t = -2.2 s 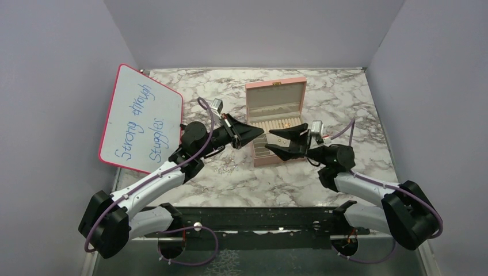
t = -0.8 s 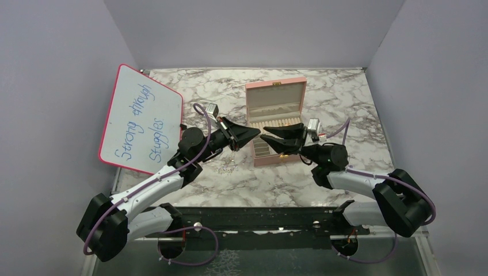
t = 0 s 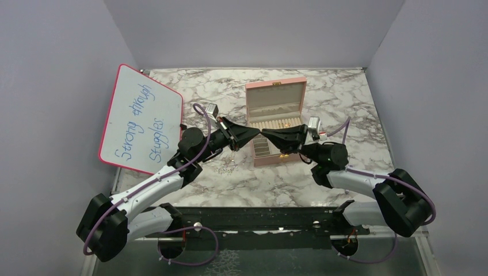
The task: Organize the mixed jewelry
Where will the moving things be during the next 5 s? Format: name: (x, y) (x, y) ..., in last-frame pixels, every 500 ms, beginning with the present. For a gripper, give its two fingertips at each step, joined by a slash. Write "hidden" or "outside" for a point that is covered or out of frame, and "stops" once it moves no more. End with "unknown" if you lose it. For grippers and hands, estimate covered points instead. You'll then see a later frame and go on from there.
small dangling earring: (262, 133) (269, 138) (277, 140) stops
robot's left gripper: (259, 129)/(259, 129) (256, 132)/(255, 125) (241, 135)/(249, 131) (224, 129)/(239, 130) (222, 129)/(238, 130) stops
robot's right gripper: (262, 130)/(262, 130) (273, 131)/(273, 131) (283, 129)/(283, 129) (283, 140)/(283, 140) (276, 139)/(276, 139) (276, 135)/(276, 135) stops

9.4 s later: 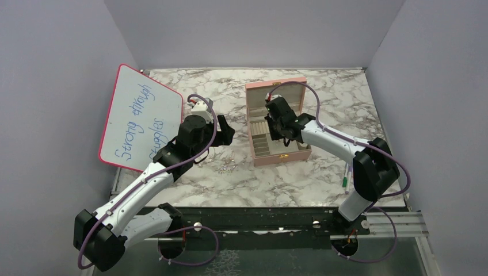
robot's left gripper: (217, 130)/(233, 130) (217, 130)/(233, 130) (217, 130)/(233, 130) (217, 129)/(233, 129) (217, 130)/(233, 130) (217, 130)/(233, 130) (217, 130)/(233, 130) (217, 130)/(233, 130) (217, 130)/(233, 130) (221, 131)/(237, 131) (244, 133)/(254, 130)
robot's right gripper: (273, 134)/(273, 134) (274, 134)/(274, 134) (273, 133)/(273, 133) (273, 133)/(273, 133) (273, 133)/(273, 133) (272, 134)/(272, 134) (273, 133)/(273, 133) (273, 133)/(273, 133) (273, 134)/(273, 134) (273, 129)/(273, 129) (271, 124)/(271, 124)

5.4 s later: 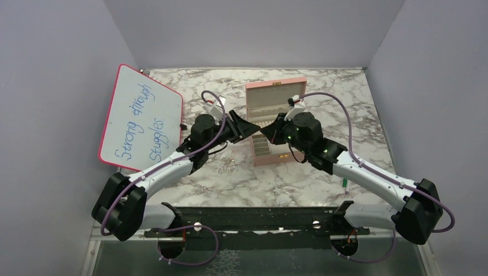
small dangling earring: (259, 133) (259, 133) (260, 133) (260, 133) (260, 133) (260, 133) (261, 131) (261, 128) (261, 124) (260, 121) (261, 119)
robot's left gripper: (256, 129)/(260, 127) (259, 129)/(261, 128) (259, 131)/(260, 130) (259, 131)/(260, 130) (260, 131)/(260, 131) (260, 131)/(260, 131) (260, 124)/(260, 124) (260, 112)/(260, 112) stops
robot's right gripper: (262, 129)/(262, 129) (261, 130)/(261, 130) (262, 129)/(262, 129) (262, 129)/(262, 129) (262, 129)/(262, 129) (259, 128)/(265, 128) (268, 116)/(274, 115) (267, 118)/(266, 110) (262, 116)/(262, 111) (262, 113)/(262, 112) (264, 109)/(264, 109)

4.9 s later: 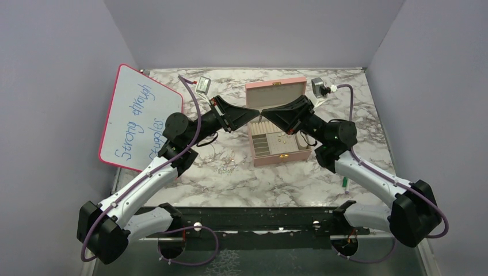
small dangling earring: (260, 118) (264, 127) (269, 136) (272, 141) (275, 146) (275, 144) (275, 142) (271, 142) (267, 141) stops
robot's left gripper: (259, 110)/(259, 110) (253, 116)/(255, 117) (241, 128)/(251, 130) (234, 133)/(247, 135) (232, 134)/(246, 136) (231, 134)/(245, 136) (240, 131)/(253, 134) (255, 133)/(260, 132) (260, 135)/(260, 132) stops
robot's right gripper: (263, 110)/(263, 110) (269, 110)/(269, 110) (272, 130)/(272, 130) (278, 138)/(278, 138) (275, 142)/(275, 142) (274, 139)/(274, 139) (275, 137)/(275, 137) (270, 143)/(270, 143) (268, 138)/(268, 138) (266, 136)/(266, 136) (265, 136)/(265, 136)

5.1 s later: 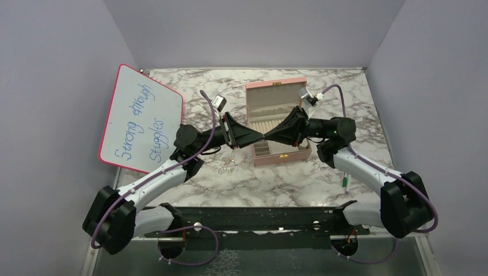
small dangling earring: (264, 140) (264, 140) (264, 140) (264, 138) (262, 133) (259, 129) stops
robot's left gripper: (263, 135)/(263, 134) (263, 134)/(263, 133) (263, 134)/(263, 134) (263, 133)/(263, 133) (261, 126)/(261, 126) (259, 122)/(259, 122) stops
robot's right gripper: (265, 136)/(265, 136) (264, 135)/(264, 135) (265, 135)/(265, 135) (265, 137)/(264, 135) (261, 136)/(260, 128) (260, 126)/(260, 123) (263, 121)/(262, 119) stops

